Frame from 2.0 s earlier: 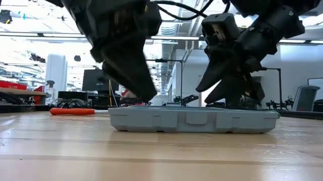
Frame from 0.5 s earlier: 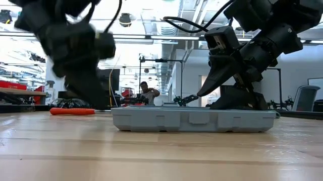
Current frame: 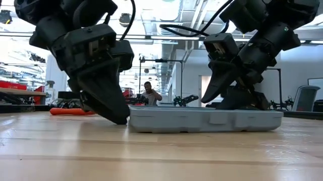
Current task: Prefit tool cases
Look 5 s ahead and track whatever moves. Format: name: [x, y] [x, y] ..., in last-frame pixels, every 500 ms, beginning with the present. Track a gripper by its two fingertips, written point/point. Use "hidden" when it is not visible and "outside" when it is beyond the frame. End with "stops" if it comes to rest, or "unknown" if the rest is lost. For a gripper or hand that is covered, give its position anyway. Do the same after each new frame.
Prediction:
gray plastic tool case: [205, 120] [200, 119] [196, 119] [187, 119] [161, 116] [150, 115] stops
clear-handled tester screwdriver: hidden hidden hidden hidden [157, 93] [168, 100] [176, 107] [216, 123] [229, 126] [230, 126] [258, 122]
orange-red ribbed-handle tool: [81, 111] [81, 111] [79, 111] [77, 111] [72, 110] stops
left gripper: [124, 122]/[121, 122] [127, 122]/[123, 123] [124, 122]/[119, 123] [122, 122]/[118, 122] [129, 121]/[123, 121] [120, 116]/[116, 118] [112, 108]/[109, 109] [126, 86]/[124, 98] [131, 85]/[128, 96] [119, 104]/[116, 106] [110, 112]/[106, 112]
right gripper: [202, 101]/[215, 110] [194, 102]/[206, 109] [188, 101]/[201, 109] [181, 96]/[195, 107] [177, 74]/[188, 92] [185, 72]/[195, 93] [195, 45]/[203, 69] [209, 51]/[215, 69] [212, 100]/[220, 108] [194, 119]/[214, 120] [228, 114]/[240, 114]

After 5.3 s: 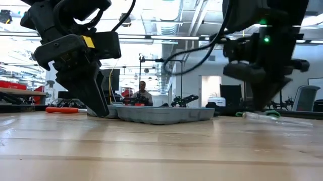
gray plastic tool case: [150, 115] [150, 115] [150, 115] [150, 115] [150, 115] [153, 115] [161, 115] [166, 116] [166, 116] stops
clear-handled tester screwdriver: [278, 120] [281, 120] [281, 120] [275, 119] [262, 117] stops
left gripper: [105, 115]/[101, 115] [105, 115]/[100, 116] [105, 116]/[100, 116] [106, 115]/[101, 116] [107, 115]/[102, 116] [111, 116]/[113, 117] [109, 118]/[117, 116] [104, 119]/[113, 116] [101, 120]/[109, 117] [93, 121]/[102, 118] [91, 122]/[102, 119]
right gripper: [258, 110]/[260, 109] [246, 107]/[249, 106] [259, 114]/[263, 113] [258, 121]/[263, 120] [222, 114]/[228, 115] [200, 106]/[204, 108] [194, 110]/[200, 111] [199, 103]/[202, 110] [208, 90]/[206, 108] [209, 88]/[207, 107] [202, 97]/[205, 109]

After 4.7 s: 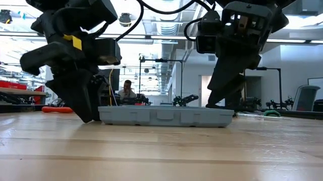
gray plastic tool case: [166, 116] [163, 117] [159, 119] [162, 120] [168, 121] [171, 122] [167, 121] [162, 120] [158, 119] [156, 118] [152, 117]
left gripper: [88, 122]/[98, 120] [94, 122]/[104, 119] [96, 119]/[107, 116] [97, 119]/[108, 116] [97, 92]/[102, 89] [103, 85]/[100, 84] [116, 105]/[110, 105] [130, 127]/[123, 126] [141, 134]/[134, 134] [148, 133]/[143, 133] [153, 132]/[149, 132]
right gripper: [209, 88]/[207, 107] [198, 102]/[204, 110] [191, 97]/[200, 107] [183, 91]/[185, 90] [184, 77]/[188, 94] [213, 73]/[218, 106] [219, 77]/[222, 108] [198, 79]/[203, 105] [188, 83]/[193, 107] [181, 88]/[188, 110] [163, 90]/[175, 109]

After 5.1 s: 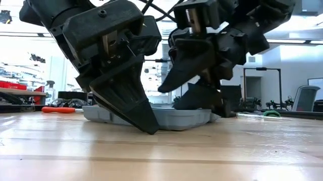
gray plastic tool case: [151, 117] [146, 117] [141, 115] [138, 112] [133, 102] [141, 116] [142, 116] [142, 116] [148, 116] [152, 116] [152, 116]
red-handled nut driver: hidden hidden hidden [126, 97] [122, 88] [189, 105] [190, 105] [190, 106] [197, 106] [206, 106] [209, 106]
left gripper: [154, 132]/[150, 132] [158, 132]/[154, 132] [164, 128]/[159, 128] [168, 122]/[163, 122] [154, 92]/[149, 93] [153, 80]/[149, 81] [139, 63]/[135, 64] [121, 92]/[122, 91] [112, 108]/[116, 107] [111, 109]/[116, 108] [113, 110]/[119, 108]
right gripper: [159, 90]/[173, 109] [154, 86]/[167, 107] [153, 87]/[164, 103] [155, 91]/[163, 98] [149, 70]/[155, 76] [146, 64]/[150, 69] [195, 76]/[198, 80] [185, 85]/[188, 88] [189, 96]/[193, 98] [203, 88]/[207, 89] [208, 84]/[211, 84]

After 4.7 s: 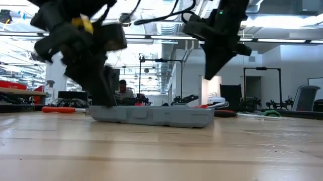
gray plastic tool case: [152, 116] [152, 117] [152, 117] [149, 118] [149, 118] [149, 118] [149, 118] [148, 118] [148, 118] [146, 118] [143, 118]
red-handled nut driver: [208, 106] [209, 106] [209, 106] [203, 106] [203, 106] [206, 106] [202, 94] [193, 86] hidden hidden hidden
left gripper: [111, 109]/[116, 108] [115, 110]/[121, 109] [118, 112]/[124, 110] [115, 112]/[120, 111] [115, 112]/[120, 111] [114, 112]/[120, 111] [114, 112]/[119, 111] [113, 112]/[118, 111] [112, 112]/[118, 111] [115, 100]/[120, 98] [121, 79]/[124, 78]
right gripper: [206, 78]/[209, 79] [209, 87]/[212, 88] [208, 95]/[212, 95] [195, 96]/[199, 96] [198, 93]/[203, 91] [199, 103]/[206, 104] [191, 97]/[197, 97] [184, 90]/[189, 91] [180, 87]/[187, 90] [186, 85]/[193, 88] [198, 85]/[202, 88]

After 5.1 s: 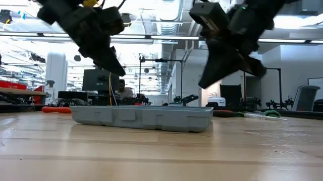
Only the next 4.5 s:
gray plastic tool case: [142, 118] [143, 118] [146, 118] [152, 117] stops
left gripper: [122, 75]/[125, 74] [89, 99]/[94, 98] [81, 118]/[88, 115] [84, 120]/[90, 117] [73, 113]/[77, 111] [88, 100]/[91, 99] [105, 93]/[109, 91] [104, 107]/[110, 105] stops
right gripper: [200, 85]/[204, 88] [216, 97]/[220, 100] [212, 114]/[218, 116] [218, 118]/[223, 120] [215, 73]/[219, 77] [185, 73]/[189, 80] [155, 86]/[160, 95] [150, 95]/[153, 99] [145, 103]/[149, 105] [146, 108]/[153, 110]

